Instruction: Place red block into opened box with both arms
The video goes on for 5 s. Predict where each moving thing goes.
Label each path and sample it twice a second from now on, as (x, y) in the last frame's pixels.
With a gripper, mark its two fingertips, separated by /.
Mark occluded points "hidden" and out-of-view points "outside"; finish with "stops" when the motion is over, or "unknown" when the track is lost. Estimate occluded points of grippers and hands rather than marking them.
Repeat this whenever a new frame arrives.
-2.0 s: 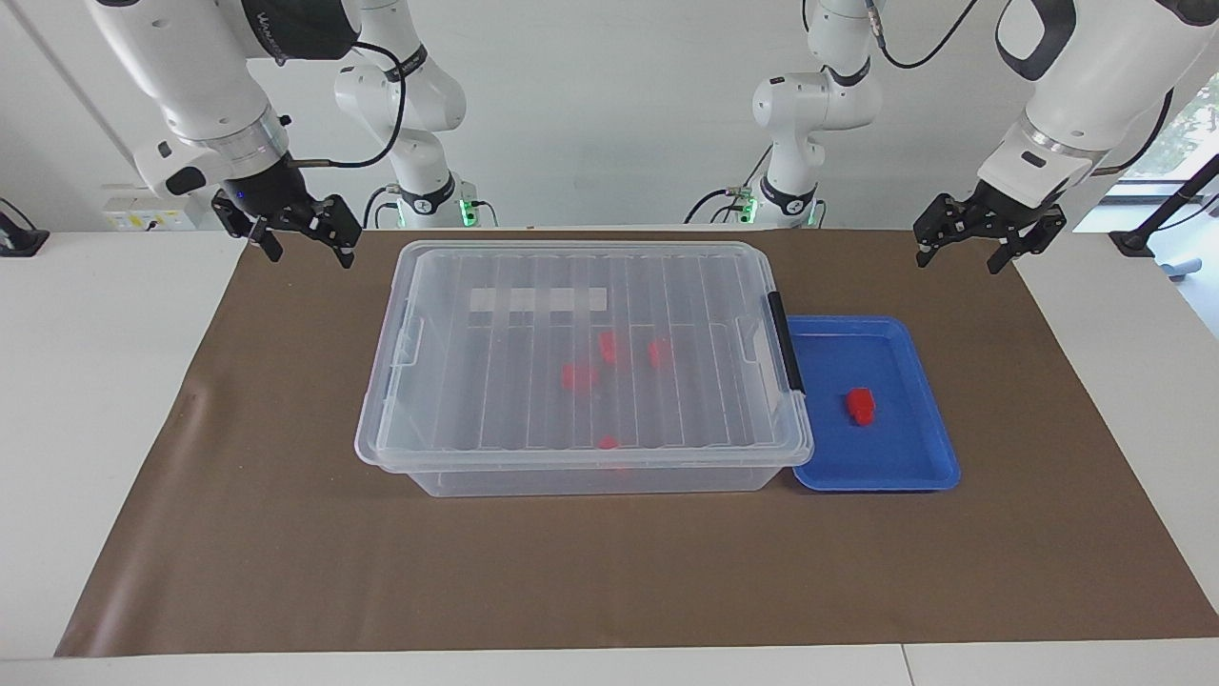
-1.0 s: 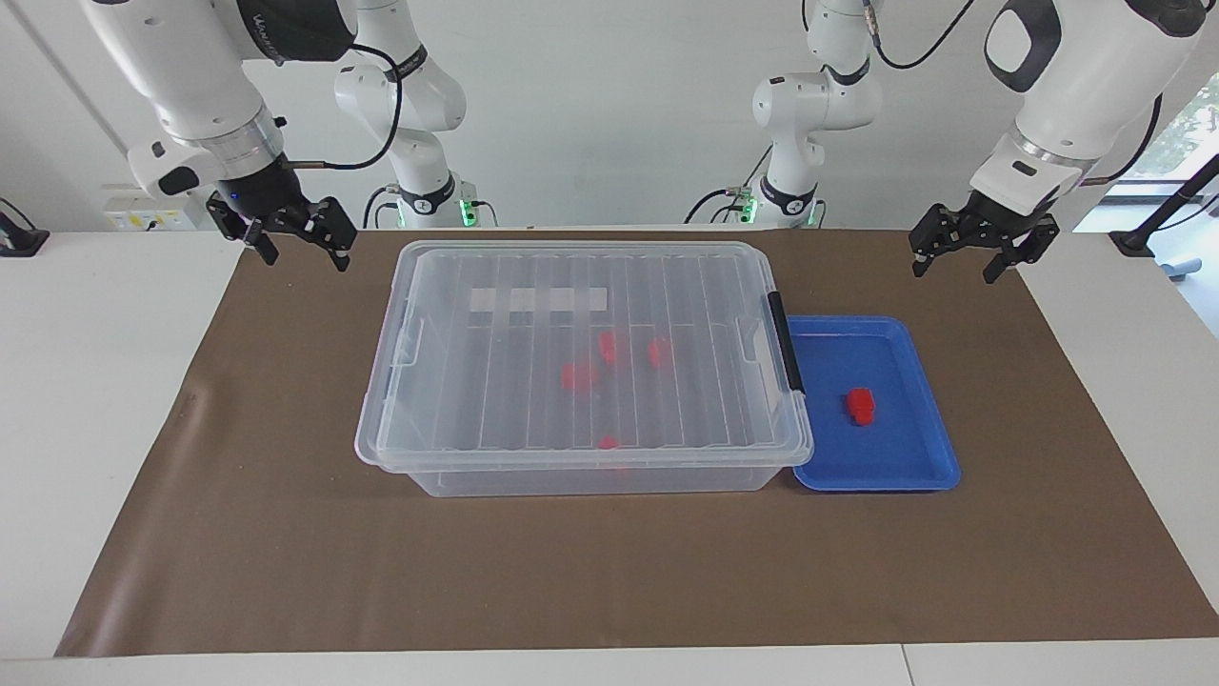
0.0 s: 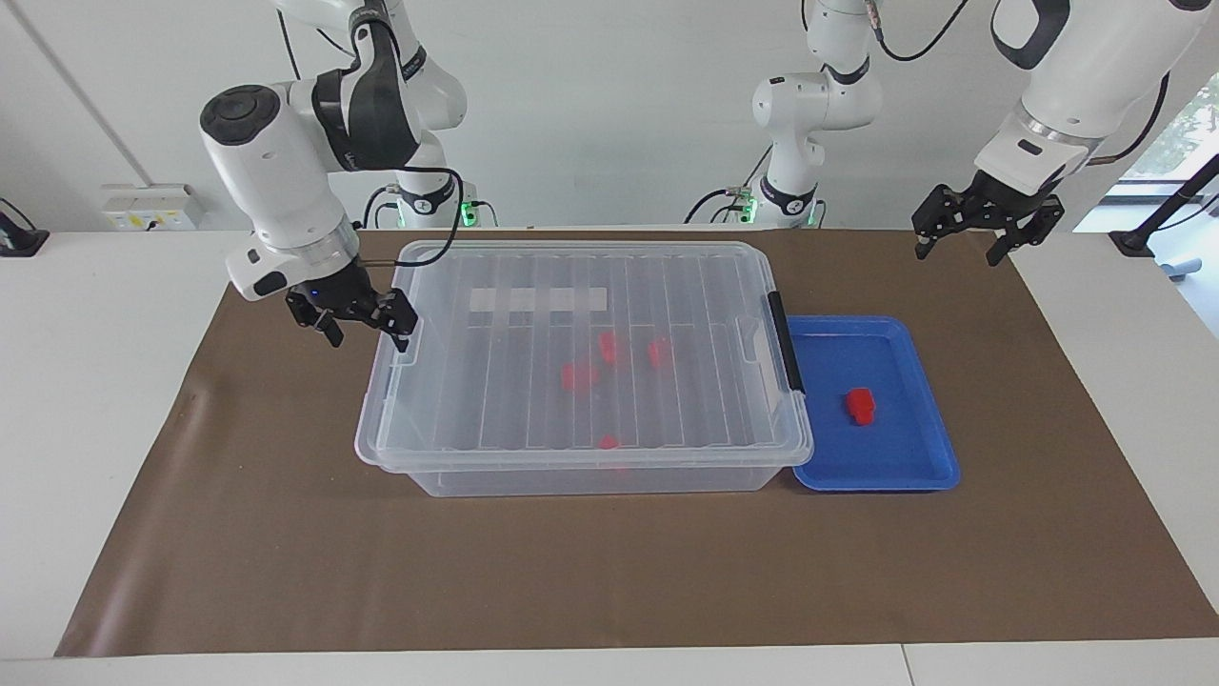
clear plastic lid: (583, 349) (583, 349) (579, 349) (556, 348) (517, 347) (486, 347) (457, 346) (433, 345) (421, 345) stops
red block: (861, 406) (861, 406) (861, 406) (861, 406) (861, 406) (861, 406) (861, 406) (861, 406) (861, 406) (863, 407) (873, 353)
robot's left gripper: (928, 252)/(995, 257) (931, 258)/(999, 263) (928, 260)/(996, 265) (921, 259)/(990, 265) (909, 304)/(974, 308) (875, 356)/(933, 360) (853, 387)/(905, 390) (844, 406)/(895, 409) (839, 405)/(889, 407) (854, 408)/(873, 409) (870, 357)/(891, 358)
robot's right gripper: (341, 343)/(402, 348) (351, 353)/(410, 357) (340, 354)/(399, 354) (309, 360)/(370, 356) (267, 362)/(329, 354) (241, 361)/(304, 353) (214, 358)/(277, 348) (185, 354)/(250, 343) (172, 352)/(239, 341) (168, 351)/(235, 340) (193, 326)/(264, 314)

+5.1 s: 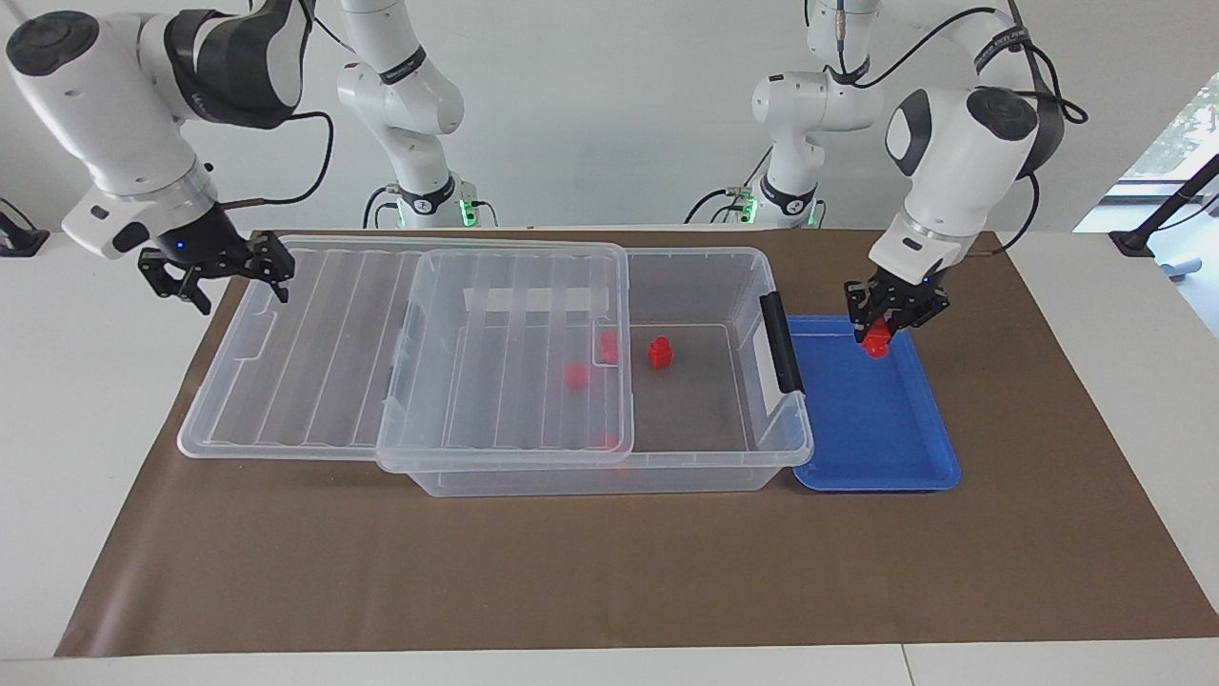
clear plastic lid: (421, 345) (421, 345) (421, 345) (421, 345) (421, 345) (421, 345) (421, 345) (421, 345) (421, 345) (428, 345) (458, 347)
red block: (876, 339) (765, 334) (716, 390) (708, 420) (709, 429) stops
robot's left gripper: (864, 339)/(886, 341) (753, 337)/(775, 336) (705, 392)/(725, 391) (697, 424)/(717, 422) (688, 431)/(721, 428) (684, 411)/(739, 406) (716, 357)/(774, 350) (797, 339)/(859, 338) (861, 331)/(924, 334) (899, 301)/(964, 305) (908, 283)/(974, 288)
robot's right gripper: (208, 309)/(280, 299) (268, 249)/(341, 246) (293, 244)/(363, 243) (297, 244)/(368, 242) (297, 244)/(367, 243) (287, 245)/(356, 245) (237, 273)/(255, 271) (203, 302)/(204, 302) (208, 334)/(208, 334) (226, 344)/(227, 344) (253, 350)/(253, 349)

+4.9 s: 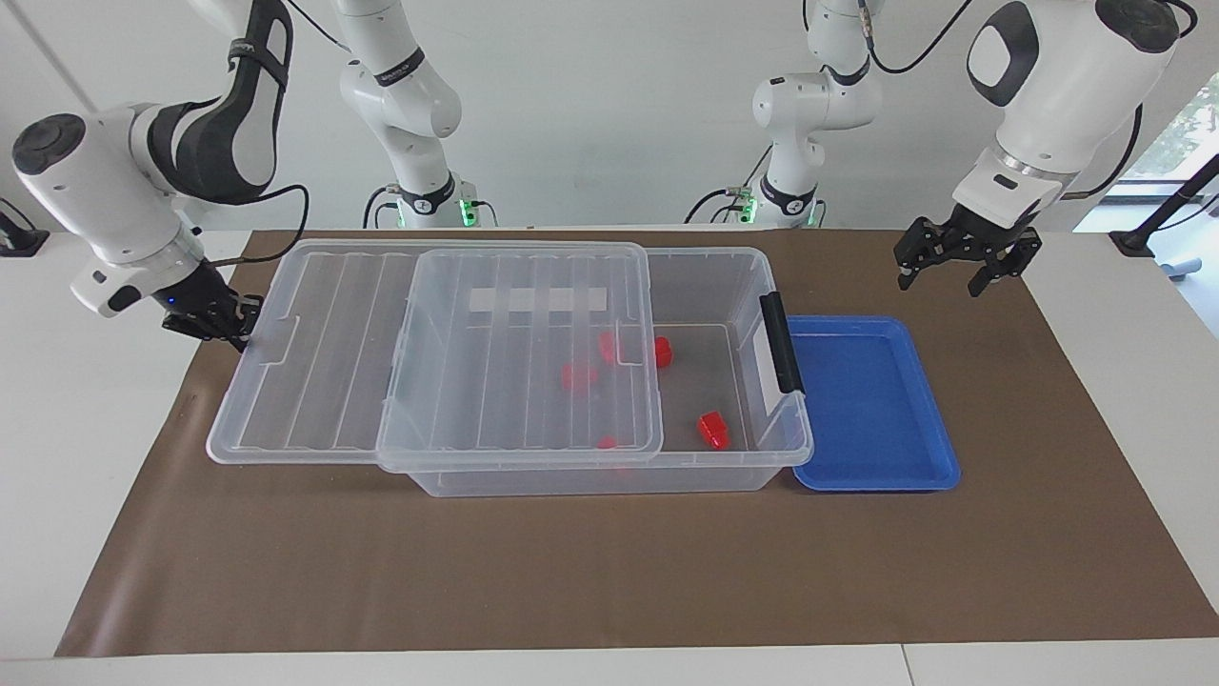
clear plastic lid: (450, 347) (498, 349) (547, 349) (570, 349) (583, 349) stops
robot's right gripper: (246, 348)/(247, 348) (291, 354)/(292, 354) (342, 356)/(342, 356) (365, 354)/(366, 354) (378, 353)/(378, 353) (374, 346)/(374, 346) (299, 281)/(343, 282) (280, 239)/(350, 242) (275, 240)/(344, 243) (264, 240)/(332, 245) (262, 242)/(331, 247)

